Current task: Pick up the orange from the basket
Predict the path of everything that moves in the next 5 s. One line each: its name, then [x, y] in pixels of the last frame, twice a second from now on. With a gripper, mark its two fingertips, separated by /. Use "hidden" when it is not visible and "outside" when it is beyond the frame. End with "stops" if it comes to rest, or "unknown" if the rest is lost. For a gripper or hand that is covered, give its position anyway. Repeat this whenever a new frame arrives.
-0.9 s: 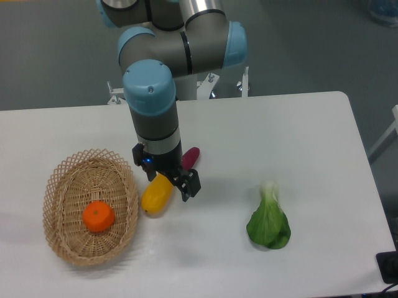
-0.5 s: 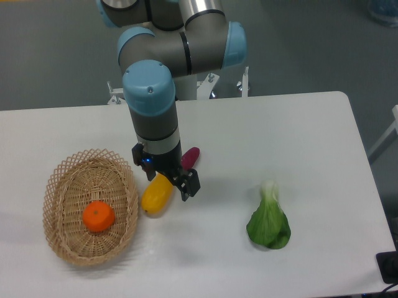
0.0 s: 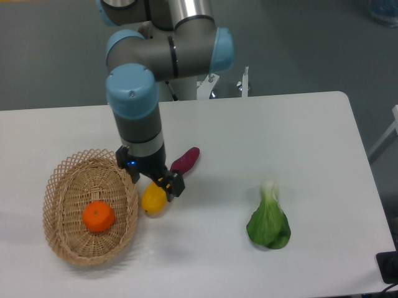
orange: [99, 216] [99, 216] [99, 216] [99, 216] [99, 216] [99, 218] [98, 219] [101, 222] [146, 210] [189, 194] [209, 185]
gripper: [172, 197]/[140, 180] [133, 210]/[101, 195] [114, 214]/[84, 199] [111, 220]/[83, 204] [112, 223]/[83, 207] [109, 222]/[87, 211] [107, 222]/[89, 212] [106, 223]/[88, 215] [148, 220]/[127, 210] [206, 194]/[186, 182] [225, 188]/[204, 176]

